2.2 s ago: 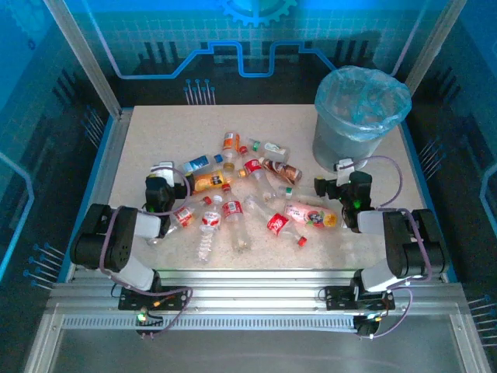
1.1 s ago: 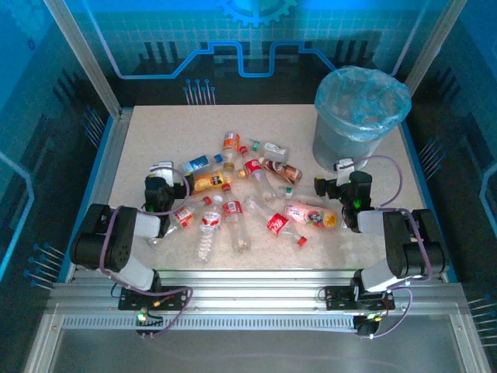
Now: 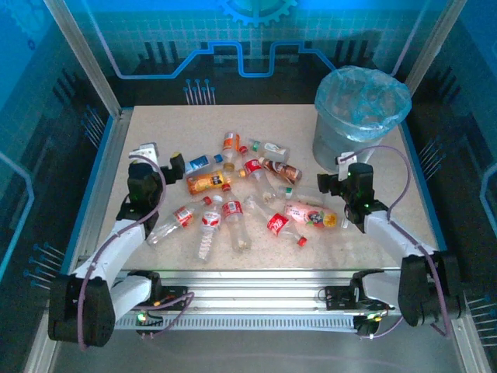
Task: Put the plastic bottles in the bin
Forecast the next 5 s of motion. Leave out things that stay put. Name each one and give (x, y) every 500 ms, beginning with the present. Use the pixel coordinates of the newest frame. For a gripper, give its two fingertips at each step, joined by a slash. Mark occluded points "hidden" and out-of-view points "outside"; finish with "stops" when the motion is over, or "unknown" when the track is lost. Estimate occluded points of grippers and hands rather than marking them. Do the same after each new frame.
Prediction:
clear bottle with red label and red cap: (235, 218) (235, 218) (235, 218) (235, 218) (235, 218) (235, 218) (235, 218) (235, 218) (235, 220) (239, 215) (247, 191)
robot's left gripper: (147, 159)/(175, 154) (168, 157)/(195, 158) (181, 170)/(205, 180) (173, 198)/(198, 209) (176, 200)/(201, 209) (176, 199)/(202, 208) (176, 199)/(201, 208) (176, 199)/(202, 208) (176, 199)/(202, 208) (174, 196)/(200, 206) (172, 173)/(199, 183)
robot's right gripper: (324, 174)/(350, 170) (301, 187)/(324, 180) (247, 185)/(267, 174) (216, 191)/(233, 183) (210, 191)/(228, 184) (212, 193)/(228, 186) (216, 192)/(229, 187) (222, 191)/(235, 186) (225, 192)/(234, 189) (227, 186)/(234, 184) (224, 168)/(230, 165)

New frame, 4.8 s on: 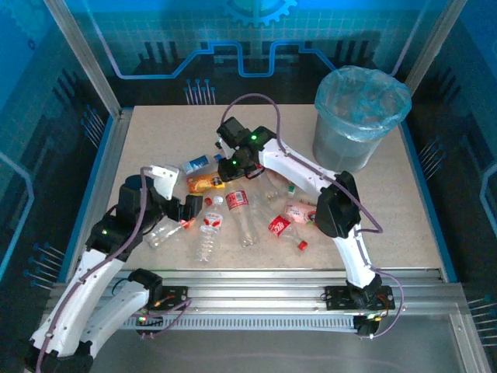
clear bottle with red label and red cap: (240, 211) (258, 161) (314, 95) (336, 76) hidden hidden hidden hidden hidden hidden hidden
robot's left gripper: (172, 184)/(199, 195) (186, 144)/(209, 152) (259, 110)/(279, 121) (287, 112)/(306, 124) (286, 116)/(305, 127) (285, 115)/(305, 126) (279, 117)/(300, 127) (244, 125)/(269, 140) (198, 187)/(222, 195) (182, 221)/(207, 221) (188, 230)/(211, 227)
robot's right gripper: (225, 177)/(232, 175) (245, 119)/(252, 116) (318, 45)/(328, 44) (352, 7)/(363, 6) (350, 19)/(359, 18) (345, 23)/(361, 21) (334, 26)/(351, 24) (266, 73)/(284, 64) (234, 164)/(248, 159) (217, 195)/(231, 194) (216, 199)/(230, 199)

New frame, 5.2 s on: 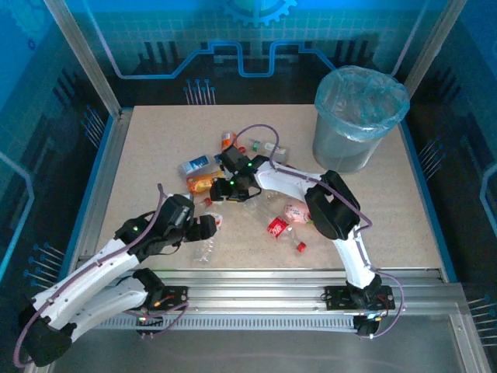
robot's left gripper: (188, 228)/(211, 225) (187, 228)/(211, 224) (188, 227)/(211, 223) (187, 227)/(211, 223) (187, 227)/(210, 222) (187, 216)/(211, 212) (187, 210)/(211, 207) (181, 213)/(205, 210) (186, 210)/(210, 206) stops
robot's right gripper: (215, 199)/(228, 200) (214, 201)/(226, 202) (212, 199)/(224, 201) (212, 199)/(224, 201) (216, 198)/(224, 200) (217, 192)/(224, 193) (218, 189)/(232, 191) (222, 207)/(238, 212) (222, 205)/(237, 211) (218, 205)/(233, 212) (217, 204)/(228, 210)

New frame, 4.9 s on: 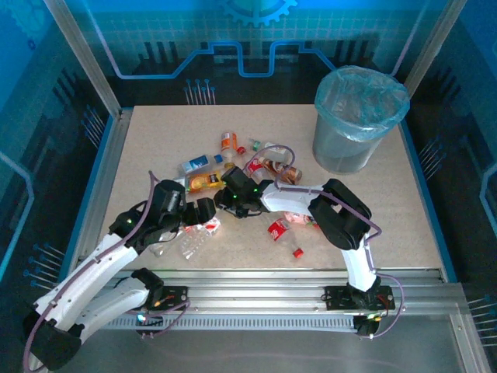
ribbed water bottle with white cap: (203, 232) (213, 239) (215, 230) (235, 163) hidden hidden hidden hidden hidden hidden (338, 113)
robot's left gripper: (188, 211)/(211, 206) (187, 212)/(211, 207) (185, 208)/(208, 203) (185, 175)/(208, 173) (242, 130)/(264, 134) (272, 124)/(293, 130) (270, 123)/(292, 129) (267, 129)/(290, 133) (266, 133)/(288, 138) (246, 140)/(271, 146) (212, 175)/(237, 179)
robot's right gripper: (217, 204)/(228, 210) (219, 206)/(226, 209) (217, 194)/(224, 196) (218, 130)/(226, 128) (301, 45)/(311, 44) (324, 7)/(335, 7) (341, 14)/(352, 14) (325, 56)/(336, 55) (325, 57)/(343, 56) (299, 72)/(318, 70) (259, 155)/(274, 149)

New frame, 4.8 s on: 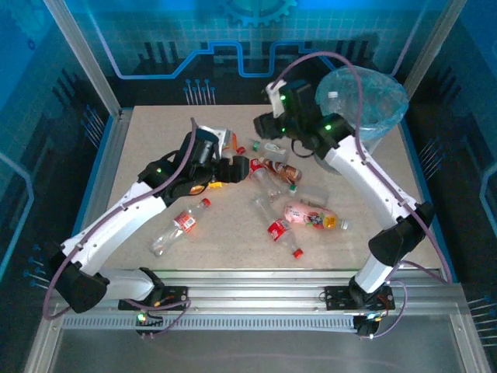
Coca-Cola bottle with red cap: (276, 225) (276, 225) (276, 225) (276, 225) (276, 225) (273, 223) (279, 189) (301, 110) (334, 70) hidden hidden
robot's left gripper: (220, 160)/(245, 163) (208, 182)/(233, 186) (213, 211)/(237, 212) (205, 223)/(229, 224) (201, 226)/(225, 225) (200, 224)/(223, 223) (194, 195)/(218, 195) (221, 138)/(245, 141) (255, 132)/(277, 138) (259, 134)/(281, 140) (259, 137)/(280, 143)
robot's right gripper: (260, 122)/(277, 116) (270, 191)/(286, 185) (261, 215)/(276, 206) (261, 220)/(277, 208) (255, 218)/(270, 207) (255, 216)/(265, 208) (243, 181)/(254, 173) (291, 78)/(305, 74) (337, 18)/(352, 18) (337, 34)/(350, 34) (328, 69)/(341, 67)

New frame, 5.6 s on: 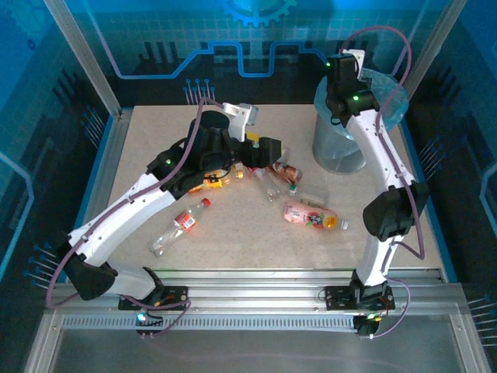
robot's left gripper: (259, 138)/(281, 144) (260, 139)/(282, 145) (260, 141)/(282, 148) (260, 142)/(282, 148) (244, 141)/(269, 150) (198, 164)/(225, 168) (163, 209)/(190, 203) (164, 224)/(187, 214) (166, 229)/(188, 218) stops
robot's right gripper: (342, 82)/(362, 84) (339, 92)/(358, 94) (340, 100)/(358, 102) (337, 105)/(357, 107) (317, 94)/(342, 93) (254, 111)/(276, 101) (220, 187)/(238, 188) (211, 195)/(225, 202) (206, 199)/(218, 206) (200, 202)/(211, 208) (195, 201)/(206, 208)

